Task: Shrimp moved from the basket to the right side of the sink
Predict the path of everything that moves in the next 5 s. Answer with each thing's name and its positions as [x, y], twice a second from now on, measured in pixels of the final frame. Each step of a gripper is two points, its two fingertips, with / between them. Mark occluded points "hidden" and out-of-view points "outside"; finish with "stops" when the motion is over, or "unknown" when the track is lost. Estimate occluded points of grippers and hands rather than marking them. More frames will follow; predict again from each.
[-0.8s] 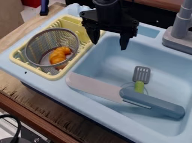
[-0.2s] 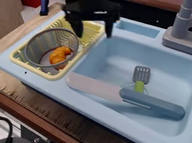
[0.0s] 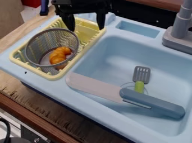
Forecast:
orange toy croissant: [59, 57] [59, 57] [59, 57] [59, 57] [59, 57] [58, 56] [59, 55] [61, 40] [61, 30] [98, 33] [134, 37]
black robot gripper: [72, 31]/[101, 30] [48, 42]/[78, 38] [42, 53]/[71, 46] [44, 63]/[71, 53] [45, 71]/[70, 59] [47, 70]/[69, 57] [49, 64]/[68, 57] [49, 49]/[67, 38] [49, 38]/[68, 27] [83, 40]/[105, 32] [117, 41]/[142, 37]

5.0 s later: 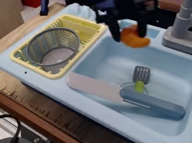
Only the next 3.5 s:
orange toy croissant: [134, 37] [142, 58] [155, 81] [165, 88] [172, 92] stops
black robot gripper: [117, 41]/[142, 37] [126, 60]/[149, 60] [140, 80]/[161, 84] [147, 85]/[172, 90] [149, 83]/[179, 89] [137, 59]/[169, 61] [112, 41]/[143, 42] [87, 26]/[114, 27]

